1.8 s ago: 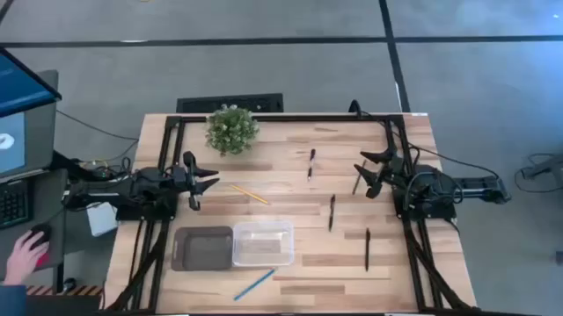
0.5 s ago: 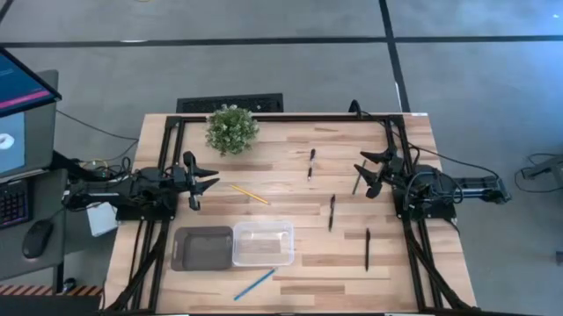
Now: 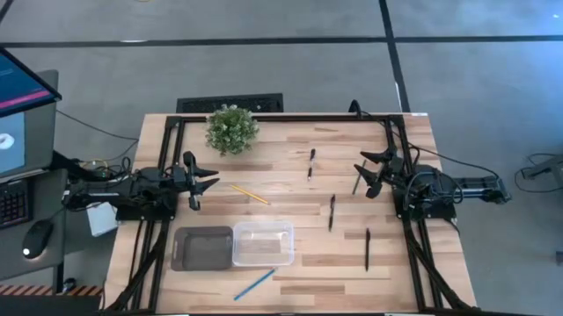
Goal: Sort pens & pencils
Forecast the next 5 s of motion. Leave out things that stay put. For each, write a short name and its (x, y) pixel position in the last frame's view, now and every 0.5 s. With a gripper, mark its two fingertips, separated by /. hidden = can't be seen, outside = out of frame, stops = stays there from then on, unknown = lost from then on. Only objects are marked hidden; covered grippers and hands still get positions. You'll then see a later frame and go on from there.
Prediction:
robot's left gripper: (219, 173)/(220, 178) (219, 173)/(220, 178) (219, 173)/(220, 178) (219, 173)/(220, 178) (219, 173)/(220, 178) (219, 173)/(220, 178) (219, 172)/(220, 179) (218, 168)/(220, 183) (215, 161)/(219, 174) (222, 166)/(224, 181) (238, 176)/(238, 192)

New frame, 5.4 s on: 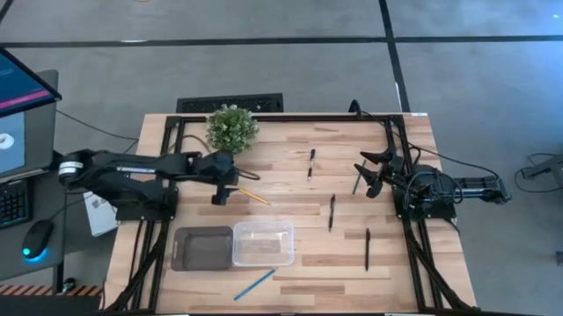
robot's left gripper: (241, 174)/(239, 188) (244, 177)/(240, 190) (245, 185)/(241, 197) (245, 186)/(241, 198) (244, 189)/(241, 196) (245, 191)/(242, 198) stops

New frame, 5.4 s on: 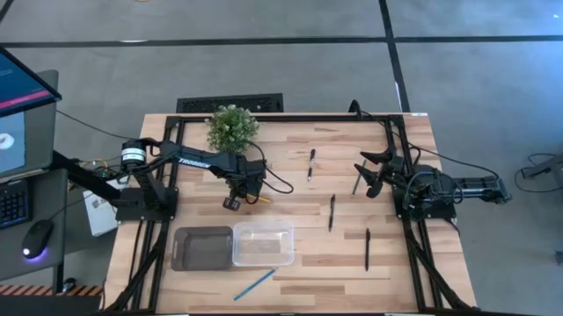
yellow pencil: (252, 195) (245, 190) hidden hidden hidden (209, 234) (203, 246) stops
robot's left gripper: (245, 194)/(245, 194) (239, 192)/(239, 192) (233, 182)/(233, 182) (219, 189)/(219, 189) (208, 219)/(208, 220) (194, 237)/(194, 238) (193, 244)/(193, 245) (194, 242)/(194, 242) (195, 239)/(194, 244) (196, 240)/(194, 245) (210, 250)/(209, 256)

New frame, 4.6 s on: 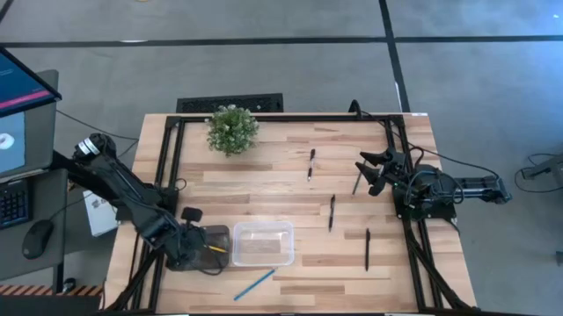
robot's left gripper: (198, 242)/(196, 247) (216, 256)/(214, 261) (233, 258)/(231, 264) (244, 243)/(243, 258) (257, 259)/(257, 275) (253, 273)/(258, 287) (247, 284)/(253, 296) (242, 288)/(251, 298) (238, 288)/(248, 297) (236, 285)/(246, 294) (231, 286)/(241, 294)

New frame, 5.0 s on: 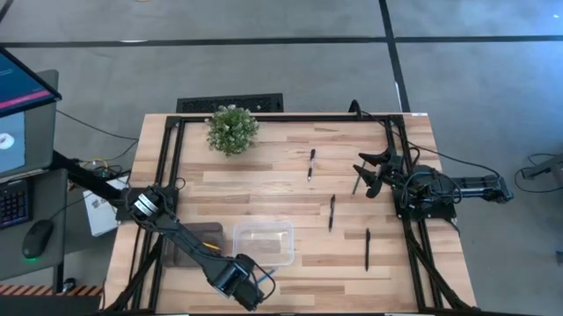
clear plastic container: (263, 243) (263, 243) (264, 243) (273, 239) (284, 232) stops
robot's left gripper: (231, 286)/(241, 294) (241, 282)/(250, 292) (246, 280)/(254, 291) (244, 281)/(252, 292) (245, 283)/(253, 294) (253, 283)/(261, 294) (254, 284)/(262, 295) (256, 281)/(263, 292) (254, 279)/(260, 290) (255, 281)/(257, 285) (251, 280)/(252, 281)

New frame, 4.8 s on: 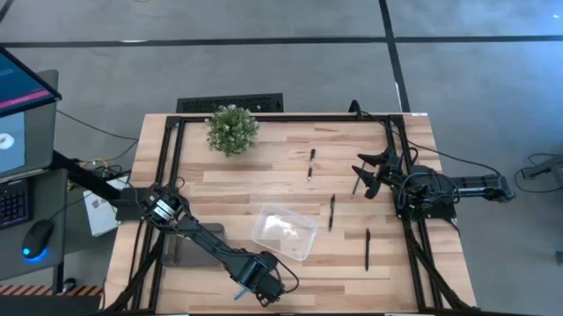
blue pencil: (254, 284) (254, 284) (242, 279) (242, 279) (242, 279) (242, 279) (242, 279) (242, 279) (241, 278) (243, 271) (239, 266)
robot's left gripper: (253, 281)/(254, 283) (251, 280)/(252, 281) (239, 274)/(240, 275) (243, 271)/(245, 274) (243, 270)/(247, 275) (245, 267)/(249, 273) (246, 270)/(249, 275) (246, 273)/(246, 274) (246, 273)/(246, 273) (253, 267)/(253, 267) (247, 261)/(248, 261)

